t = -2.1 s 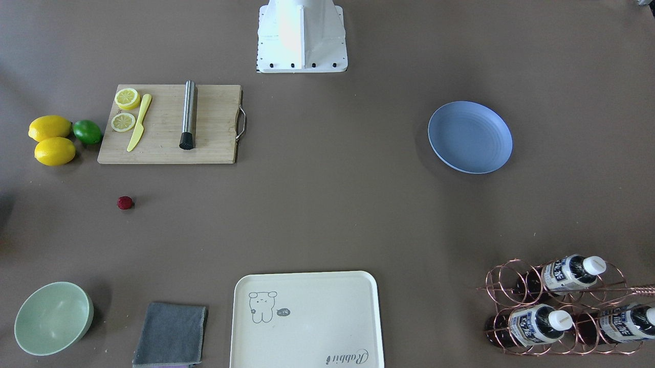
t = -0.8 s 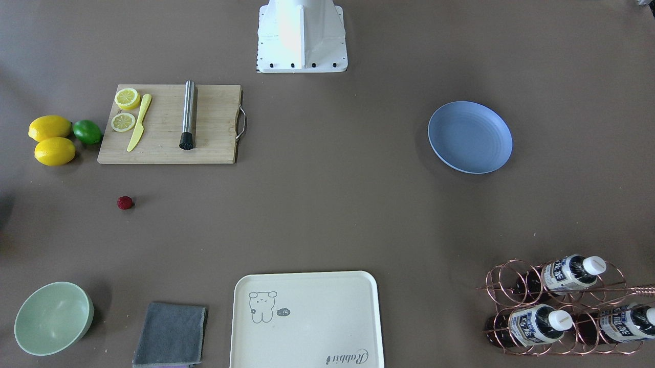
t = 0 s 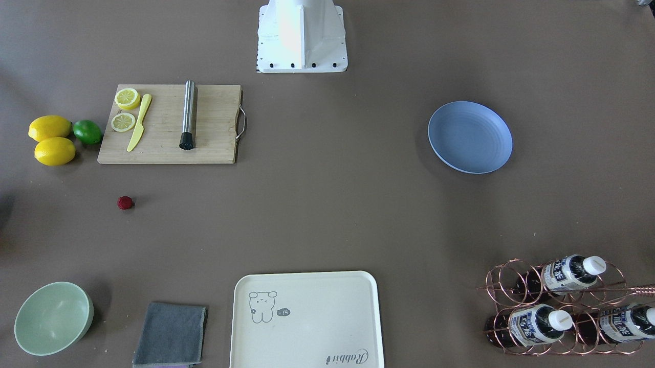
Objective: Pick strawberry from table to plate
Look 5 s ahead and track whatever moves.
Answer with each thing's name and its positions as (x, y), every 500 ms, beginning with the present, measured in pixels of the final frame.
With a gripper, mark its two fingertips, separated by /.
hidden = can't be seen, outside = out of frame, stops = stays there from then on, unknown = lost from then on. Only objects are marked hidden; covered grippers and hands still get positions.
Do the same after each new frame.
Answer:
blue plate: (470, 137) (470, 137) (470, 137) (470, 137) (470, 137) (470, 137) (469, 137) (454, 144) (434, 155) (381, 169) (319, 181)
robot's left gripper: outside outside outside/(619, 140) (583, 152)/(551, 140) (532, 153)/(505, 141) (517, 156)/(497, 147) (512, 153)/(498, 147) (507, 152)/(504, 151) (483, 163)/(482, 163) (420, 183)/(419, 183) (359, 190)/(358, 189)

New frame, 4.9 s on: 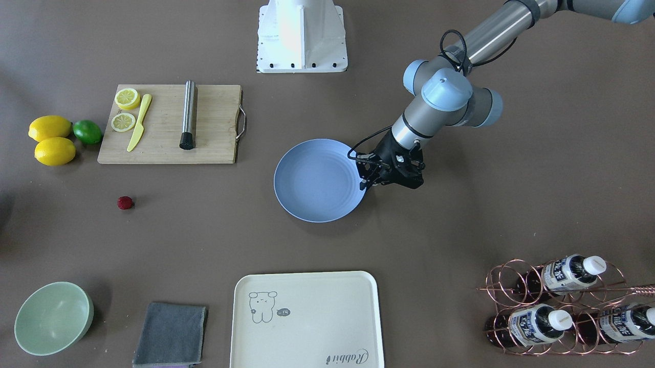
blue plate: (320, 181) (309, 182) (298, 183) stops
robot's left gripper: (363, 189)/(362, 189) (346, 191)/(344, 191) (356, 193)/(341, 188) (430, 199)/(395, 187) (578, 202)/(538, 187) outside outside outside outside stops
robot's right gripper: outside outside outside outside (39, 182)/outside (88, 193)/(49, 189) (112, 195)/(73, 193) (135, 196)/(97, 197) (141, 196)/(105, 197) (143, 197)/(109, 198) (145, 203)/(119, 203)

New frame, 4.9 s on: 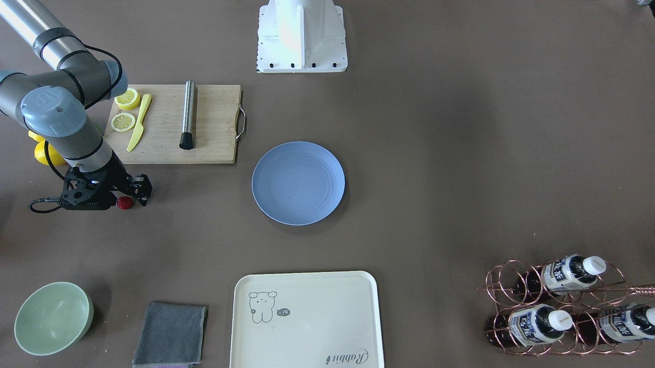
red strawberry: (125, 202) (126, 199) (163, 196) (223, 192) (269, 187) (297, 179) stops
robot's right gripper: (146, 203)/(118, 203) (133, 201)/(120, 201) (158, 203)/(146, 201) (227, 197)/(217, 192) (291, 191)/(281, 184) (303, 183)/(294, 178) (305, 183)/(295, 177) (306, 186)/(289, 176) (303, 196)/(274, 179) (225, 215)/(190, 199) (101, 211)/(57, 203)

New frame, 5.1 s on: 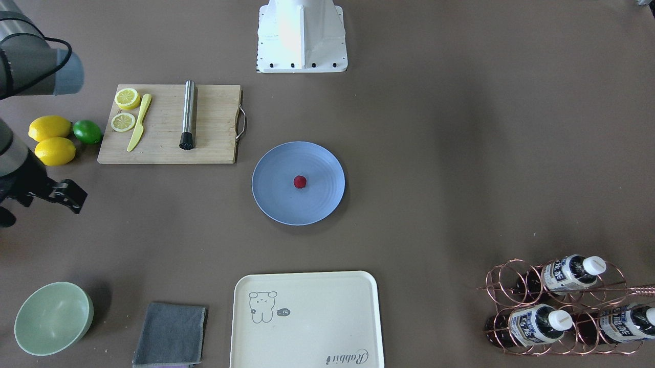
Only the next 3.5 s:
robot's right gripper: (79, 209)/(34, 203) outside outside outside outside stops

